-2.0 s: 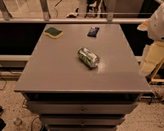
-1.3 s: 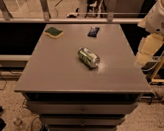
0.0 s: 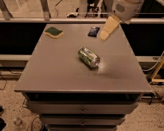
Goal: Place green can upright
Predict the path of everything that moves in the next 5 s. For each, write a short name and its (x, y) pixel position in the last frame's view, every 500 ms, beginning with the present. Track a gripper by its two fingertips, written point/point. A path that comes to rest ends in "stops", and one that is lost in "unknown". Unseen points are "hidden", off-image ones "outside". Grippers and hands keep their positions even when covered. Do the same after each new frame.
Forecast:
green soda can: (89, 57) (89, 57) (89, 57) (89, 57) (89, 57) (89, 57) (89, 57) (89, 57) (89, 57) (89, 57) (92, 56)
robot gripper with yellow fingers: (101, 41)/(126, 24) (94, 41)/(120, 25) (87, 41)/(114, 26) (85, 45)/(113, 30) (83, 49)/(112, 35) (81, 52)/(111, 38) (80, 55)/(109, 41) (79, 57)/(107, 43) (78, 59)/(105, 45) (78, 61)/(103, 48) (83, 61)/(98, 51)

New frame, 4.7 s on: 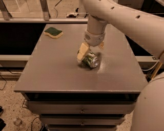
green soda can: (89, 57) (92, 56) (92, 55) (93, 54) (96, 50) (99, 47) (106, 39) (109, 34) (109, 34) (105, 37) (101, 40)
robot gripper with yellow fingers: (79, 61)/(102, 49) (84, 61)/(97, 51) (85, 60)/(96, 52) (86, 59)/(97, 50) (89, 55)/(99, 47) (92, 51)/(102, 43) (97, 42)/(105, 36) (101, 36)/(107, 31) (101, 36)/(106, 30) (97, 40)/(102, 33) (94, 43)/(98, 37)

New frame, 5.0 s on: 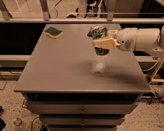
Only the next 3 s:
green soda can: (101, 40) (98, 45) (97, 49) (97, 53) (96, 56) (95, 57) (94, 57)
robot gripper with yellow fingers: (94, 43)/(98, 37) (91, 48)/(96, 41) (91, 52)/(96, 45) (90, 56)/(95, 48) (90, 58)/(95, 50) (89, 59)/(94, 51) (87, 60)/(93, 51)

